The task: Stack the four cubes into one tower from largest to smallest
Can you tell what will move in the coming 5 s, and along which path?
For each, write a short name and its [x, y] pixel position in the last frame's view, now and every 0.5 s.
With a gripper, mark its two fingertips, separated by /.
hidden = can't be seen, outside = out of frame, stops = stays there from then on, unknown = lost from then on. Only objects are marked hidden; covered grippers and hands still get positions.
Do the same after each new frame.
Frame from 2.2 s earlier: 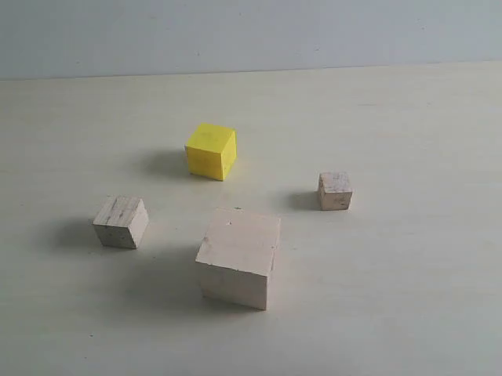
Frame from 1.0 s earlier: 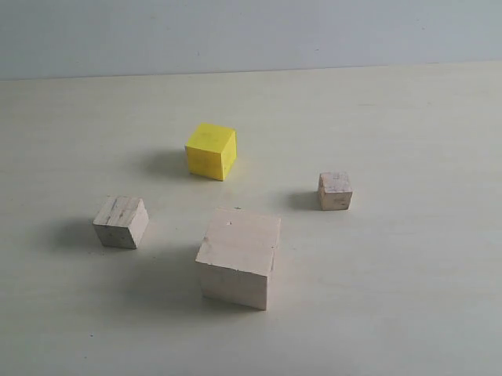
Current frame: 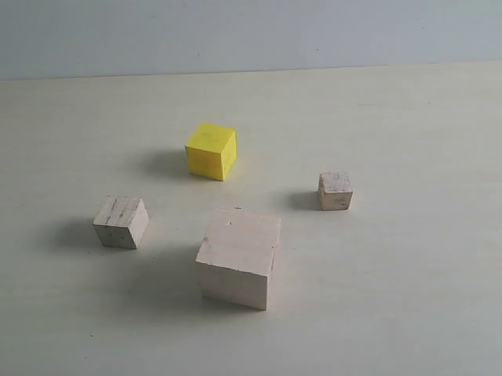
large wooden cube: [238, 258] [238, 258] [238, 258] [238, 258] [238, 258] [238, 258] [238, 258] [238, 258] [240, 257] [246, 252] [248, 237]
robot's left gripper: outside outside outside [51, 165]/[51, 165] [50, 81]/[51, 81] [69, 98]/[70, 98] [142, 180]/[187, 201] [162, 249]/[205, 280] [171, 292]/[211, 331] [213, 274]/[253, 309] [212, 228]/[252, 253]
robot's right gripper: outside outside outside [450, 111]/[450, 110] [435, 75]/[435, 75] [442, 53]/[442, 53] [417, 160]/[425, 157] [383, 197]/[440, 173] [382, 194]/[440, 171] stops

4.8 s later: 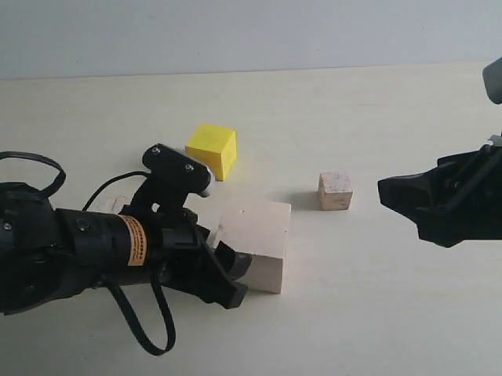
large wooden cube: [251, 245] [246, 228] [246, 228] [246, 228] [246, 228] [244, 223] [239, 202] [247, 192] [252, 186] stops
robot's left gripper: [210, 242]/[250, 269] [183, 213]/[223, 233] [138, 119]/[188, 139] outside/[29, 84] outside outside outside stops
robot's right gripper: [381, 192]/[438, 171] [374, 197]/[431, 181] [330, 234]/[380, 216] [292, 266]/[327, 250] [255, 281]/[291, 262] [239, 254]/[276, 240] [236, 211]/[273, 200] [258, 190]/[295, 182] [256, 197]/[292, 188] [252, 206]/[288, 196] [249, 207]/[285, 198]

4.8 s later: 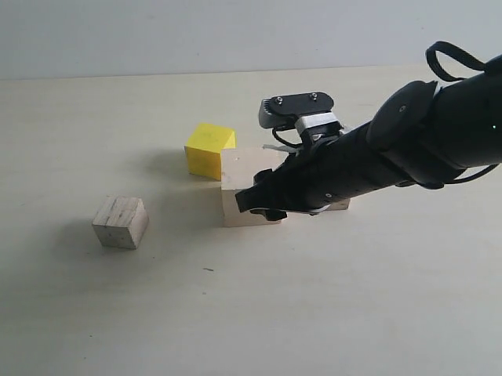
robot's left gripper: outside outside outside outside [11, 105]/[72, 133] [118, 43]/[178, 63] [147, 70]/[202, 85] [166, 68]/[219, 74] [166, 80]/[218, 87] [191, 102]/[246, 109] [196, 114]/[248, 123]
robot's right gripper: [249, 206]/[285, 197] [248, 210]/[284, 200] [244, 201]/[280, 188] [277, 193]/[311, 174] [342, 230]/[371, 207] [373, 239]/[402, 211] [375, 220]/[404, 193] [365, 228]/[394, 203] [361, 227]/[391, 203] stops

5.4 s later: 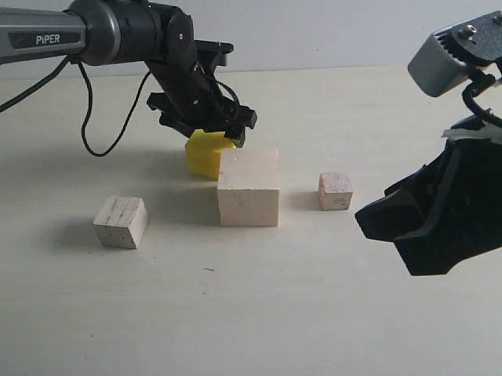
yellow cube: [211, 151] [194, 147] [169, 120] [154, 117] [194, 140] [221, 144] [241, 143] [250, 144] [244, 147] stops
robot's left gripper: [197, 135]/[244, 144] [186, 135]/[222, 146] [161, 101]/[203, 112] [134, 99]/[186, 100] [185, 123]/[240, 124] [217, 130]/[268, 122] [229, 132]/[278, 123] [231, 124]/[281, 119] [221, 135]/[270, 132] [222, 135]/[272, 132] [227, 139]/[275, 137]

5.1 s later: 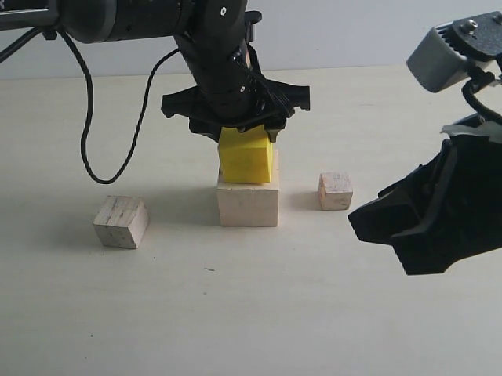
medium wooden cube: [121, 222] [121, 222] [121, 222] [121, 222] [121, 222] [121, 222] [121, 222] [121, 222] [121, 222] [118, 216] [114, 209]
robot's left gripper: [227, 139]/[275, 136] [227, 139]/[275, 137] [218, 144]/[283, 140] [209, 122]/[278, 116] [203, 71]/[206, 71] [129, 50]/[130, 50] [73, 134]/[74, 134] [72, 188]/[131, 196] [86, 181]/[140, 193] [87, 187]/[140, 193] [100, 210]/[150, 217]

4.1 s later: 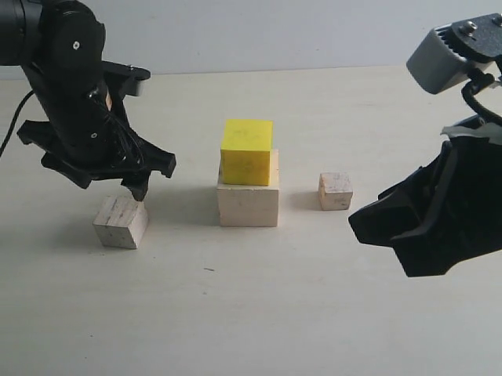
medium wooden cube: [121, 222] [117, 215] [113, 207] [109, 200] [152, 159] [195, 117] [231, 86] [235, 94] [238, 101] [239, 103] [242, 105]
robot's left gripper: [90, 182]/[144, 194] [92, 189]/[144, 194] [100, 215]/[150, 222] [93, 196]/[136, 202] [95, 134]/[145, 129] [173, 82]/[227, 75] [216, 92]/[264, 85] [223, 103]/[269, 97] [222, 107]/[269, 103] [218, 105]/[265, 102] [222, 106]/[269, 104]

